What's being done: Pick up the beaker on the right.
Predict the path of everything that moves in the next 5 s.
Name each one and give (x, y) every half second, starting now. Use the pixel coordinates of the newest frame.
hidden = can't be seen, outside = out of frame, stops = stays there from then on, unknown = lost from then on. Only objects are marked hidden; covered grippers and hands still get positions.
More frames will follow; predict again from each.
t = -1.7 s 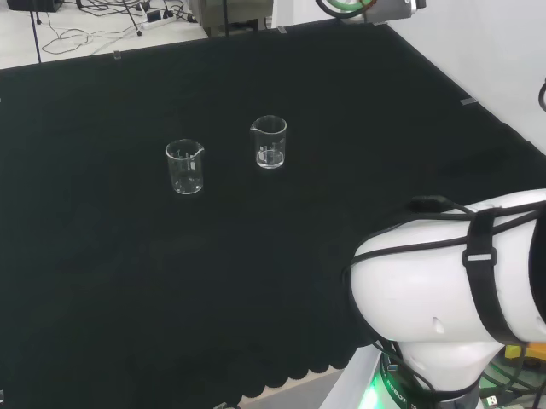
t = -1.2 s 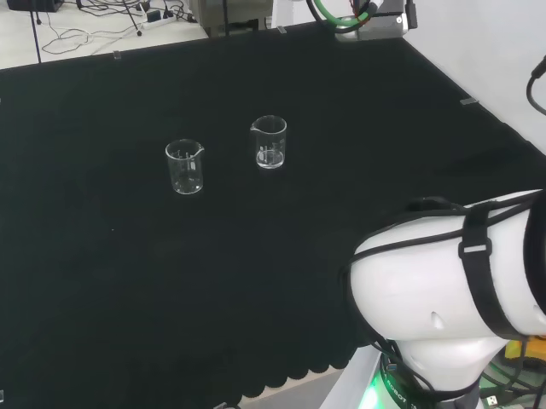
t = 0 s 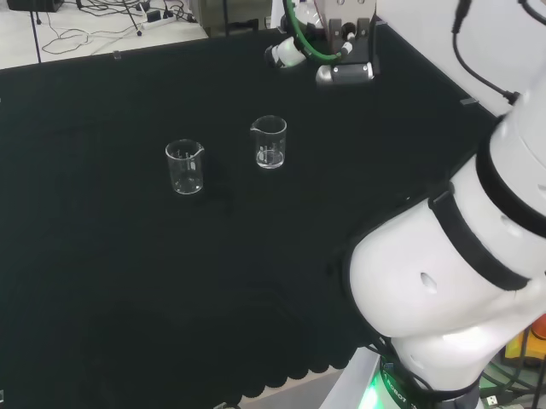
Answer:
robot's hand: (281, 34) (284, 46) (280, 60) (270, 72) (274, 99) (276, 109) (281, 112) (269, 113) (265, 122) (265, 123) (271, 128)

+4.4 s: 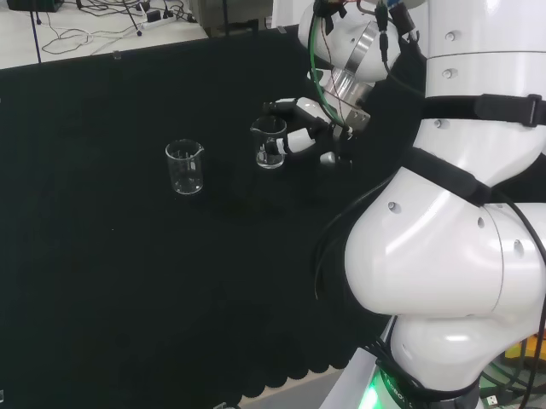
glass beaker with clear liquid: (270, 142) (270, 142) (270, 142) (269, 142) (269, 142) (270, 141) (269, 139) (264, 135) (258, 131) (255, 121) (261, 107)
robot's hand: (265, 124) (270, 127) (270, 129) (266, 134) (267, 134) (272, 132) (265, 136) (258, 135) (248, 137) (249, 116) (254, 103)

